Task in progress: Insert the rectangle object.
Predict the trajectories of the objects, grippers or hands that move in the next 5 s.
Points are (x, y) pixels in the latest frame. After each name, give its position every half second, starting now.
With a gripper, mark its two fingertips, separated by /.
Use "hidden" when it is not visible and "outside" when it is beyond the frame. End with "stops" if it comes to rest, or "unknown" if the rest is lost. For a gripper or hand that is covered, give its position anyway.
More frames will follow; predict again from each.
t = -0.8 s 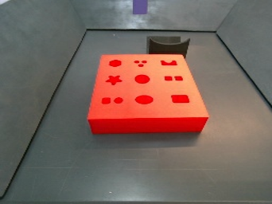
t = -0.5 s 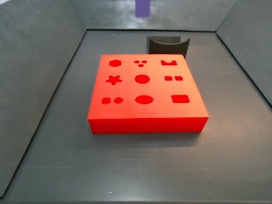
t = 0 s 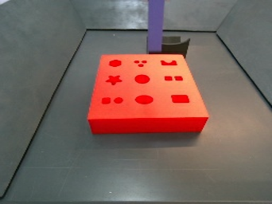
purple rectangular peg: (156, 18) (166, 37) (178, 46) (176, 57) (178, 63) (186, 62) (189, 63) (192, 69) (191, 73) (188, 75) (187, 79)
gripper: outside (177, 27)/(152, 27) (191, 39)/(167, 37) (182, 62)/(164, 55) (184, 62)/(171, 52) (191, 62)/(182, 51) (192, 65)/(189, 54) (189, 71)/(187, 60) (194, 74)/(189, 64) (191, 78)/(186, 67) (188, 78)/(184, 67)

